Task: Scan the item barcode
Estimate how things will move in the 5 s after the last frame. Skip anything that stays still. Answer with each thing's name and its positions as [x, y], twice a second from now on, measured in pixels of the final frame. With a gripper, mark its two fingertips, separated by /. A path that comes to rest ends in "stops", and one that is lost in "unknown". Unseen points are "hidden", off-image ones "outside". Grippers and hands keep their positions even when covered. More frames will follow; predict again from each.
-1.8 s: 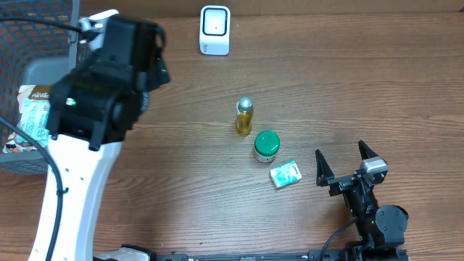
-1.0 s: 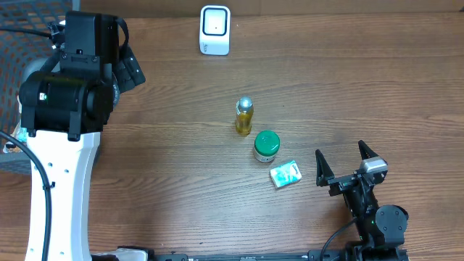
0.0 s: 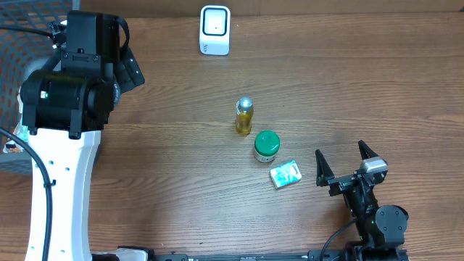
robot's left gripper: [75, 87]/[122, 67] [75, 86]/[122, 66] [76, 83]/[122, 64] [76, 82]/[123, 63] [76, 82]/[123, 62] [78, 82]/[124, 63] [79, 82]/[125, 63] [79, 82]/[125, 63] [81, 83]/[128, 63] [80, 70]/[129, 56] [21, 36]/[75, 21]

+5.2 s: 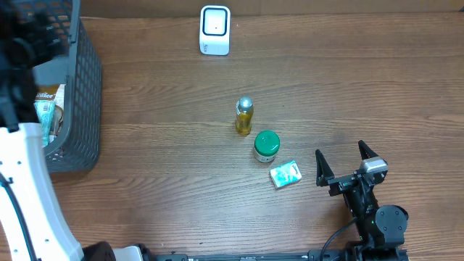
snack pouch with teal label: [35, 118] [35, 118] [35, 118] [35, 118] [35, 118] [15, 84] [51, 76] [128, 90] [179, 110] [183, 131] [179, 139]
robot's left gripper: outside/[34, 29] outside/[34, 76] [35, 119]/[72, 114] [34, 121]/[71, 117] [42, 123]/[50, 122] [13, 73]/[18, 71] [20, 48]/[24, 46] [146, 77]/[150, 76] [179, 107]/[182, 107] [182, 131]/[184, 131] [169, 138]/[198, 131]

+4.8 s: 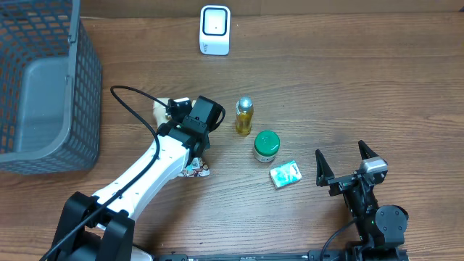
robot's left gripper: [175, 139]/[189, 135] [167, 132]/[200, 126] [151, 89]/[190, 78] stops
robot's right gripper: [320, 151]/[357, 142] [320, 151]/[357, 142] [320, 151]/[357, 142] [320, 151]/[357, 142] [320, 151]/[357, 142] [320, 151]/[357, 142] [312, 154]/[347, 145] [312, 154]/[347, 145] [313, 154]/[349, 144] [315, 152]/[352, 143] [316, 152]/[353, 142]

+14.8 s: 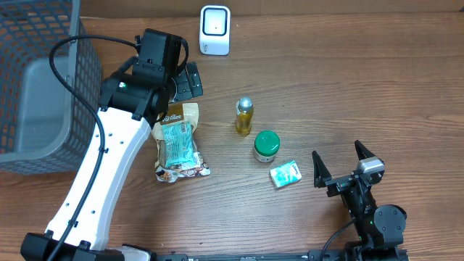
robot's left gripper: [152, 89]/[191, 79] [152, 89]/[191, 79] [152, 89]/[191, 79] [152, 89]/[191, 79] [152, 89]/[191, 80] [152, 89]/[192, 80] [152, 89]/[192, 80] [148, 84]/[187, 75] [103, 92]/[142, 79] [107, 91]/[146, 79] [107, 91]/[146, 79]
robot's right gripper: [316, 152]/[353, 142] [316, 152]/[353, 142] [316, 152]/[353, 142] [312, 156]/[345, 146] [337, 134]/[376, 130] [316, 91]/[348, 91] [269, 94]/[301, 93] [244, 97]/[276, 95] [230, 103]/[263, 98] [230, 112]/[259, 107] [237, 112]/[253, 110]

